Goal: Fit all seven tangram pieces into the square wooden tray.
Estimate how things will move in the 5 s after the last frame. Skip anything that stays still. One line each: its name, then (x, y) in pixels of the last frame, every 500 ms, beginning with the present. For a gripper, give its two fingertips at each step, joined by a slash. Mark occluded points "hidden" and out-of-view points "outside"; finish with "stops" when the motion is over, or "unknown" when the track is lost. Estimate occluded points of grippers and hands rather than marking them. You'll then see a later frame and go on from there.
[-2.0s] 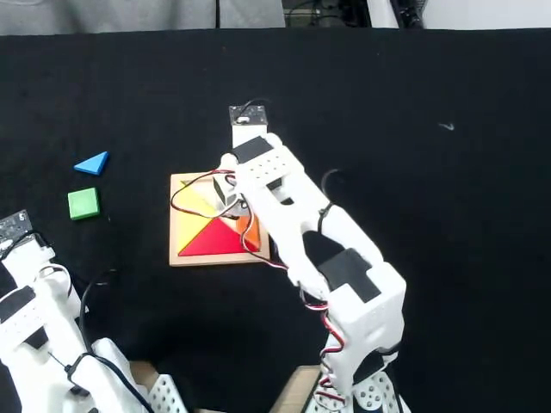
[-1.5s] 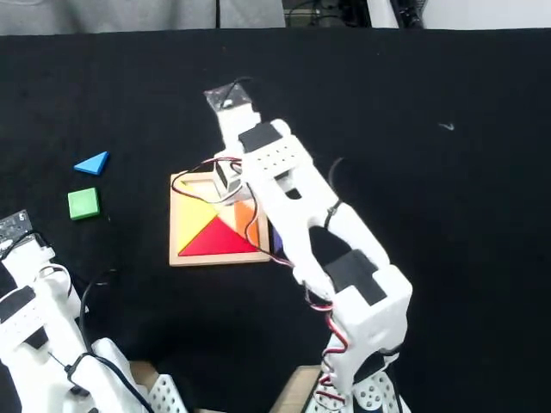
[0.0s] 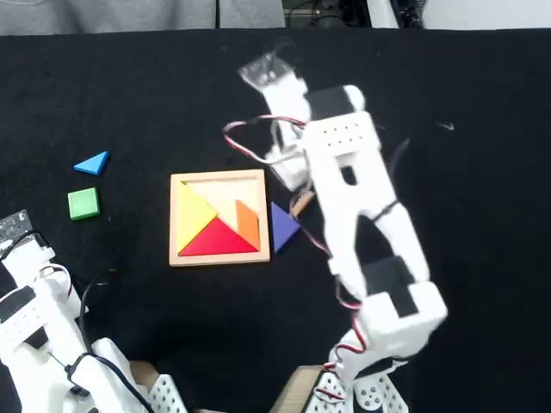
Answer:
small tan triangle: (300, 201) hidden (297, 202) (293, 199) (292, 195) (292, 192) (291, 189) (291, 189) (291, 189) (291, 189) (286, 189)
right gripper: (301, 193)/(320, 182) (309, 217)/(326, 207) (306, 206)/(325, 196) (307, 200)/(327, 190) (305, 192)/(326, 184) (302, 184)/(324, 178) (295, 179)/(318, 176) (278, 187)/(304, 186) (277, 187)/(302, 187) (280, 187)/(302, 188) (276, 188)/(296, 189)

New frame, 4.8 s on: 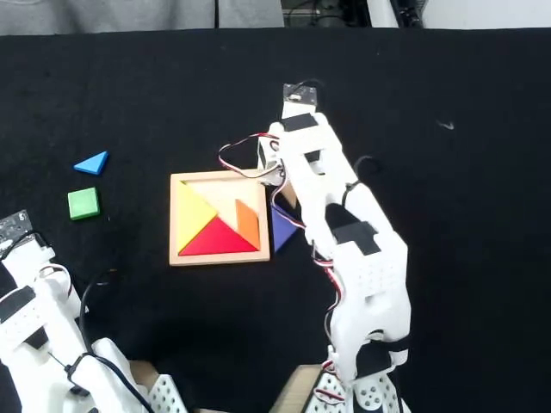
small tan triangle: (291, 189) (278, 190) (266, 190) (245, 201) (230, 213) stops
right gripper: (282, 188)/(301, 188) (269, 188)/(288, 189) (256, 189)/(276, 189) (235, 200)/(255, 200) (220, 210)/(240, 210) (218, 212)/(240, 211) (218, 210)/(241, 205) (232, 199)/(253, 190) (231, 193)/(252, 184) (295, 158)/(318, 151) (289, 214)/(312, 207)

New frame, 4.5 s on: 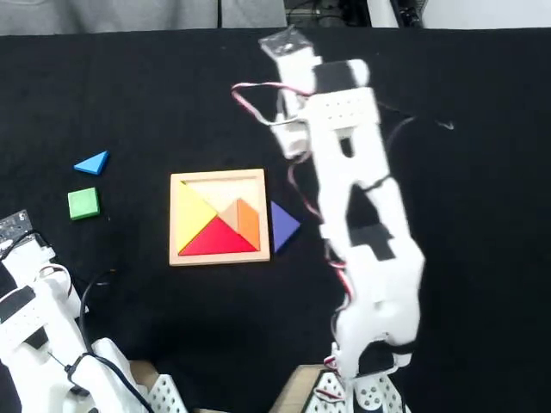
purple triangle: (282, 226) (282, 226) (281, 226) (281, 225) (295, 224) (302, 225) (301, 226) (299, 226) (299, 227) (301, 231) (304, 235)
right gripper: (295, 158)/(318, 151) (289, 214)/(312, 207) (279, 226)/(302, 221) (272, 226)/(295, 220) (284, 219)/(308, 215) (295, 223)/(320, 219) (295, 225)/(322, 222) (290, 221)/(318, 219) (287, 218)/(314, 217) (287, 221)/(315, 220) (290, 226)/(319, 225)

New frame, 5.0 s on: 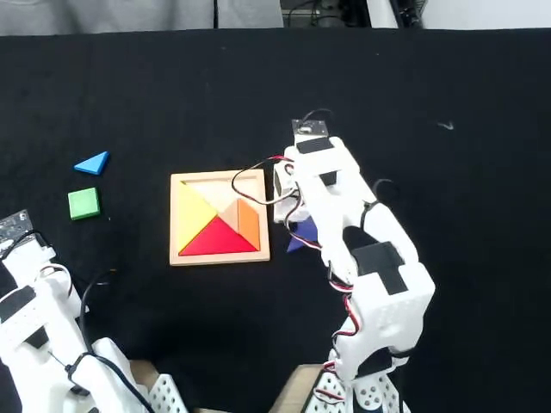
purple triangle: (304, 235) (300, 237) (296, 240) (293, 243) hidden (310, 225) (310, 225) (306, 234) (305, 239) stops
right gripper: (290, 226)/(319, 225) (286, 229)/(314, 223) (282, 231)/(309, 220) (277, 233)/(304, 218) (302, 247)/(330, 234) (327, 223)/(358, 212) (336, 221)/(363, 210) (322, 249)/(347, 232) (312, 258)/(335, 239) (305, 254)/(325, 237) (302, 251)/(319, 235)

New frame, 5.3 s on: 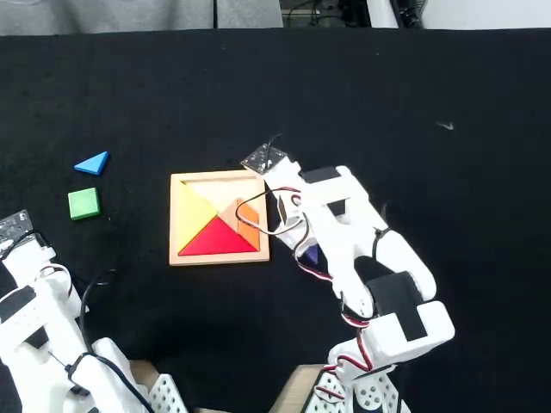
purple triangle: (306, 242) (303, 219) (268, 193) (251, 184) (244, 189) stops
left gripper: (81, 315)/(87, 311) (81, 315)/(87, 311) (81, 315)/(87, 311) (81, 315)/(87, 311) (81, 315)/(87, 311) (81, 315)/(87, 311) (81, 315)/(87, 311) (82, 313)/(89, 308) (53, 260)/(77, 253) (44, 221)/(74, 212) (46, 204)/(79, 195)
right gripper: (302, 250)/(319, 235) (300, 228)/(317, 213) (264, 203)/(282, 187) (246, 192)/(263, 176) (239, 196)/(257, 180) (236, 196)/(258, 178) (233, 189)/(259, 170) (322, 147)/(354, 138) (343, 225)/(374, 219) (332, 243)/(360, 236) (328, 250)/(354, 244)

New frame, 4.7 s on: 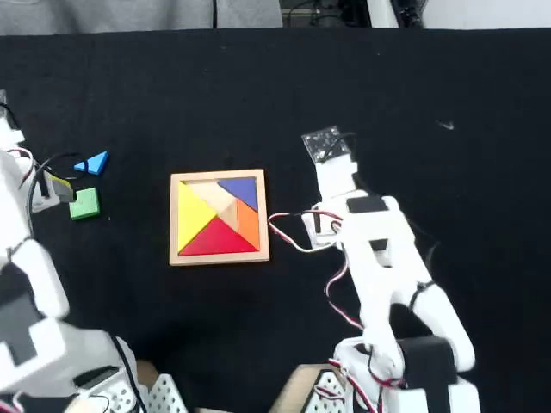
green square: (84, 203) (82, 203) (81, 202) (82, 204) (84, 206) (85, 209) (83, 211) (78, 214) (70, 214) hidden hidden
left gripper: (40, 205)/(72, 196) (50, 204)/(83, 195) (61, 202)/(94, 194) (66, 204)/(100, 197) (69, 206)/(105, 200) (71, 209)/(109, 204) (70, 212)/(107, 206) (66, 216)/(106, 210) (58, 219)/(91, 212) (88, 212)/(114, 211) (145, 201)/(168, 209)
right gripper: (328, 250)/(355, 244) (328, 250)/(354, 244) (328, 250)/(354, 244) (328, 250)/(354, 244) (328, 250)/(354, 244) (328, 250)/(354, 244) (328, 250)/(354, 244) (328, 250)/(354, 244) (328, 250)/(354, 244) (334, 249)/(360, 243) (343, 246)/(369, 242)

